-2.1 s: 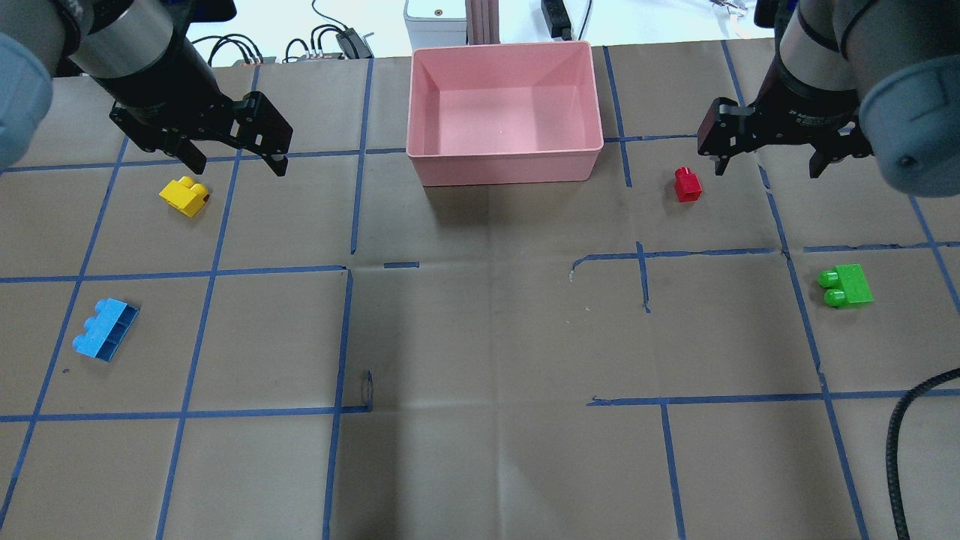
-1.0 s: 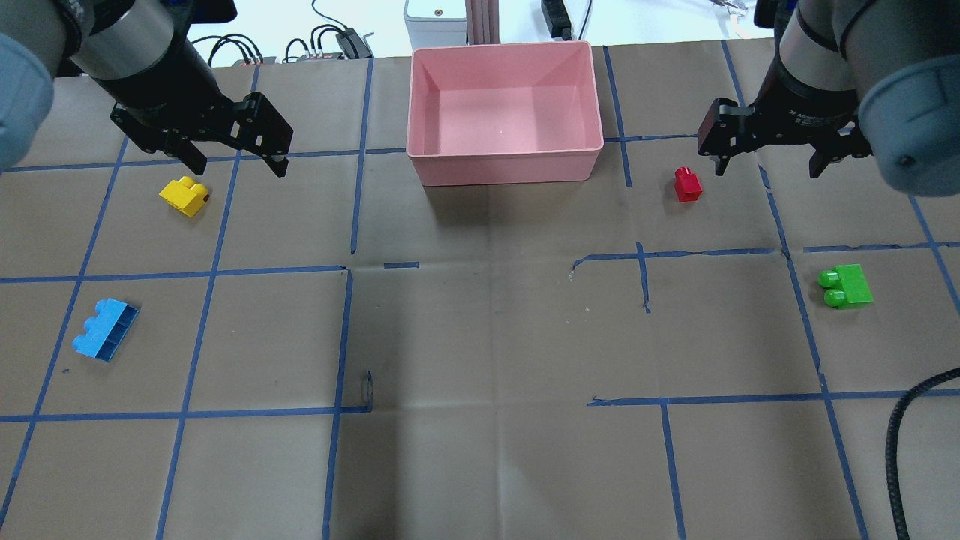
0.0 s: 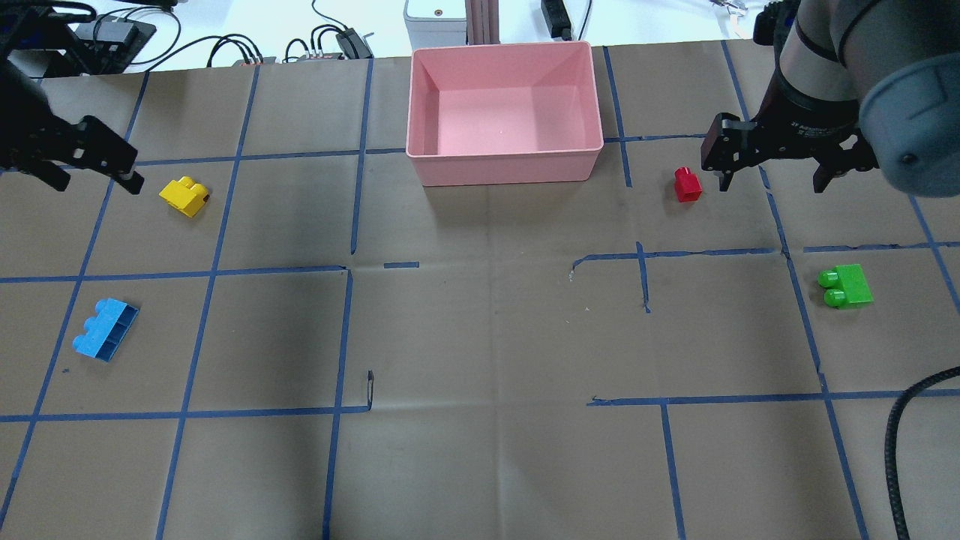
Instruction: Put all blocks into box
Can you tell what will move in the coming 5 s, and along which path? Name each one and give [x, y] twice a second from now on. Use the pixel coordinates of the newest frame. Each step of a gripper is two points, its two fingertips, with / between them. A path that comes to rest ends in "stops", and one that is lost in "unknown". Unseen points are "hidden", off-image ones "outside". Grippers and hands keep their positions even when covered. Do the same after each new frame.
blue block: [105, 328] [105, 328] [105, 328] [105, 328] [105, 328] [105, 328] [105, 328] [105, 328] [103, 326] [79, 304] [18, 245]
green block: [846, 285] [846, 285] [846, 285] [846, 285] [846, 285] [846, 285] [846, 285] [846, 285] [851, 282] [851, 249] [821, 165]
robot's left gripper: [69, 189]/[137, 192] outside/[23, 264] outside/[17, 296] [11, 282]/[54, 303] [49, 301]/[91, 319] [71, 310]/[111, 327] [88, 318]/[125, 335] [92, 317]/[128, 333] [100, 318]/[127, 330] [84, 300]/[110, 312] [7, 237]/[40, 248]
robot's right gripper: [727, 186]/[812, 188] [800, 188]/[881, 185] [825, 220]/[895, 215] [819, 238]/[876, 233] [817, 260]/[873, 253] [835, 279]/[892, 275] [831, 286]/[887, 284] [822, 290]/[876, 287] [827, 290]/[865, 288] [852, 263]/[890, 261] [806, 177]/[842, 169]

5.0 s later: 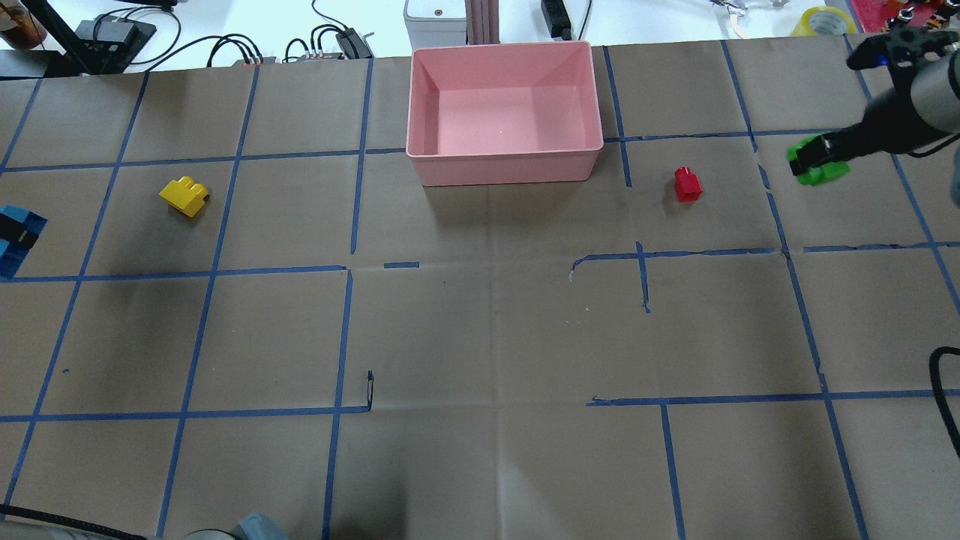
blue block: [14, 241] [22, 190] [107, 147] [212, 102] [349, 84] [455, 99] [475, 117] [467, 131] [459, 144] stops
green block: [819, 159] [626, 78] [520, 72] [493, 117] stops
robot's left gripper: [3, 233]/[37, 244] [7, 185]/[46, 187] [93, 145]/[132, 143] [200, 96]/[239, 90] [337, 81]/[373, 73] [440, 100]/[472, 91] [453, 112]/[490, 102] [415, 71]/[468, 58] [278, 52]/[338, 41] [154, 83]/[214, 67] [58, 131]/[116, 102]
robot's right gripper: [793, 171]/[829, 163] [606, 91]/[633, 76] [499, 78]/[524, 61] [491, 76]/[527, 51] [571, 54]/[612, 35] [673, 90]/[724, 75] [678, 149]/[726, 137] [683, 181]/[729, 170] [680, 188]/[724, 178] [675, 191]/[718, 181] [676, 194]/[708, 187]

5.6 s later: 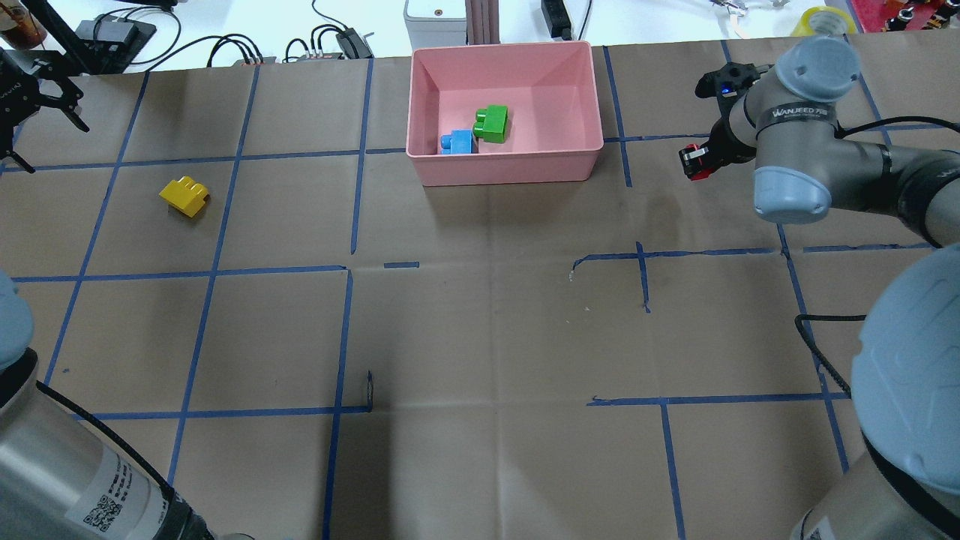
red block: [696, 162] [622, 108] [548, 54] [549, 80] [558, 113] [566, 141] stops
yellow block: [185, 195] [185, 195] [185, 195] [185, 195] [185, 195] [184, 195] [183, 196] [182, 196] [162, 173] [145, 126] [220, 83]
robot's left gripper: [34, 170]/[83, 132] [101, 170]/[137, 131] [151, 179]/[180, 142] [170, 199]/[197, 162] [171, 211]/[199, 174] [174, 218]/[202, 181] [174, 217]/[198, 186] [179, 213]/[197, 189] [165, 196]/[184, 172] [129, 147]/[156, 122] [191, 89]/[225, 70]
robot's right gripper: [690, 172]/[708, 168] [671, 106]/[690, 102] [550, 59]/[566, 53] [492, 74]/[513, 64] [488, 75]/[528, 55] [532, 63]/[577, 42] [619, 88]/[678, 63] [651, 193]/[722, 174] [667, 223]/[748, 217] stops

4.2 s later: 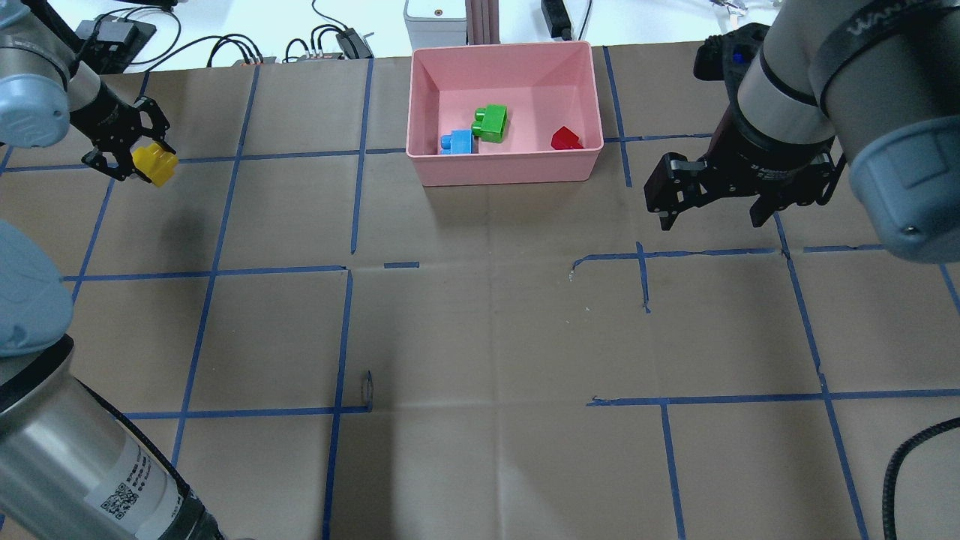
yellow block: [153, 162] [141, 109] [262, 70] [382, 46] [462, 73] [469, 112] [462, 110] [455, 109] stops
robot's left gripper: [151, 181]/[172, 157] [135, 127]/[165, 104] [236, 76]/[270, 58] [381, 56]/[414, 39] [453, 82]/[482, 65] [453, 78]/[492, 55] [405, 58]/[454, 30] [288, 72]/[349, 50] [228, 124]/[298, 117] [216, 135]/[289, 137] [214, 136]/[288, 140]

